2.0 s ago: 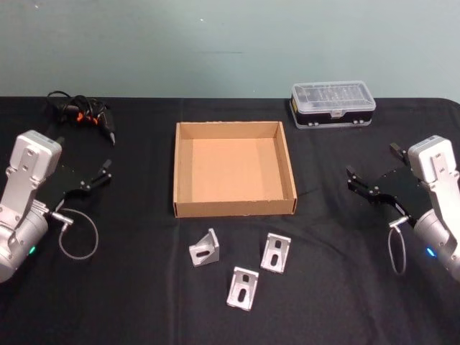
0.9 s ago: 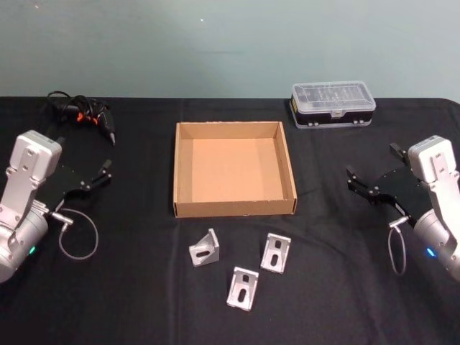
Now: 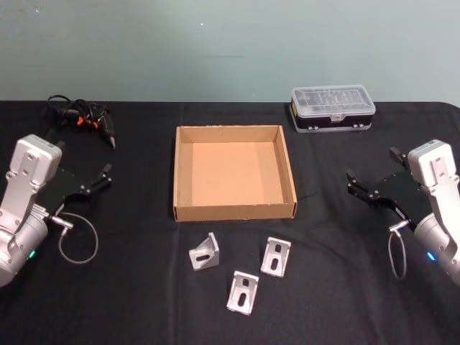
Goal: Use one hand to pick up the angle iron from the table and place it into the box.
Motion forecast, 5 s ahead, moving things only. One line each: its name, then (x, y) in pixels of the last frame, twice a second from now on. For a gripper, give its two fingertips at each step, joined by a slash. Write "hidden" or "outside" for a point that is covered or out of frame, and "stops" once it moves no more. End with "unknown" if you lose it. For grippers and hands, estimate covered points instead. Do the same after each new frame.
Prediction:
robot's right gripper: (351, 171)/(392, 149) (350, 167)/(392, 145) (347, 158)/(390, 130) (328, 182)/(364, 144) (301, 242)/(327, 202) (286, 256)/(311, 221) (273, 262)/(298, 228) (266, 261)/(292, 229) (261, 260)/(287, 227) stops

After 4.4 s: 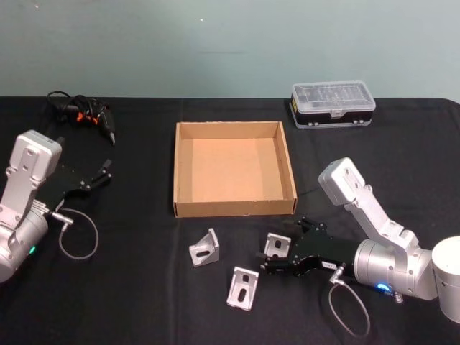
silver angle iron: (275, 254) (273, 254) (271, 255) (270, 256) (282, 216) (294, 177) (298, 150) (281, 154) (265, 162) (259, 172) (261, 178)
robot's right gripper: (261, 259)/(287, 227) (262, 258)/(287, 227) (268, 249)/(284, 231) (275, 240)/(278, 236) (277, 232)/(280, 229) (302, 167)/(306, 164) (313, 136)/(317, 133) (289, 142)/(293, 139) (272, 150)/(276, 147) (264, 163)/(268, 161) (267, 167)/(271, 164)

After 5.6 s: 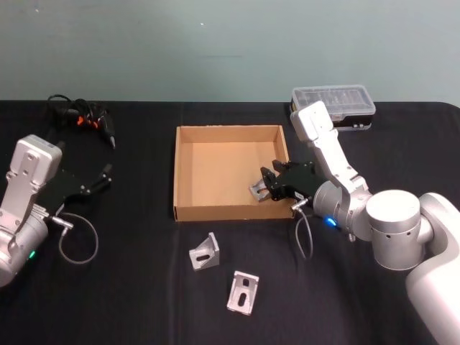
robot's right gripper: (266, 169)/(274, 164) (258, 167)/(282, 153) (258, 159)/(294, 137) (280, 167)/(316, 140) (281, 206)/(314, 171) (266, 265)/(289, 220) (248, 302)/(266, 254) (242, 297)/(262, 253) (240, 293)/(260, 251) (239, 297)/(259, 255) (241, 289)/(254, 262)

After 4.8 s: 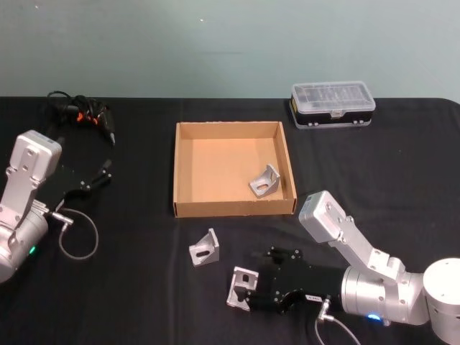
silver angle iron: (243, 290) (243, 290) (259, 266) (274, 242) (301, 217) (293, 189) (259, 173) (237, 166) (239, 173) (241, 183) (242, 186)
robot's right gripper: (239, 293)/(256, 259) (243, 283)/(250, 269) (245, 277)/(248, 273) (262, 242)/(264, 238) (316, 201)/(319, 198) (308, 179)/(312, 177) (266, 165)/(269, 162) (245, 159)/(249, 157) (245, 165)/(249, 163) (248, 175)/(252, 173) (246, 176)/(252, 172)

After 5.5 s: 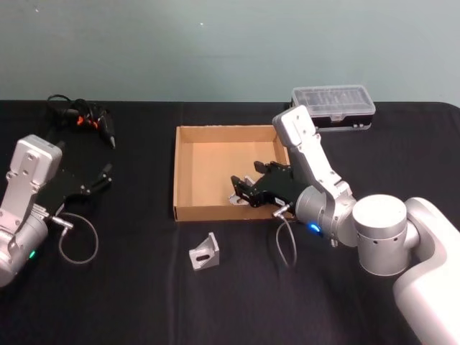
robot's right gripper: (236, 178)/(255, 165) (231, 181)/(265, 158) (232, 176)/(266, 153) (238, 175)/(274, 148) (227, 215)/(262, 183) (211, 250)/(244, 216) (204, 258)/(236, 225) (198, 254)/(231, 223) (199, 255)/(231, 224) (196, 254)/(229, 223) (195, 250)/(221, 226)

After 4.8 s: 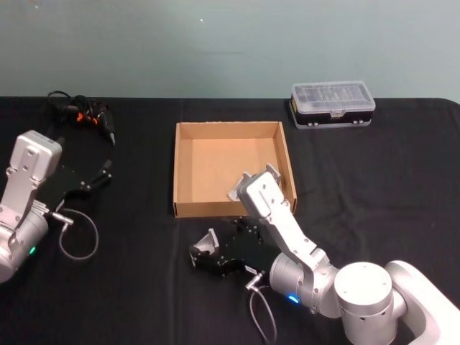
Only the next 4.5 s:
silver angle iron: (205, 249) (205, 249) (207, 248) (209, 247) (247, 223) (293, 193) (287, 180) (229, 177) (203, 175) (208, 175)
robot's right gripper: (194, 253)/(224, 224) (199, 246)/(216, 231) (207, 240)/(211, 236) (208, 236)/(212, 232) (240, 204)/(244, 200) (298, 180)/(303, 176) (291, 169)/(296, 166) (227, 166)/(232, 163) (204, 164)/(209, 161) (208, 163)/(212, 160)

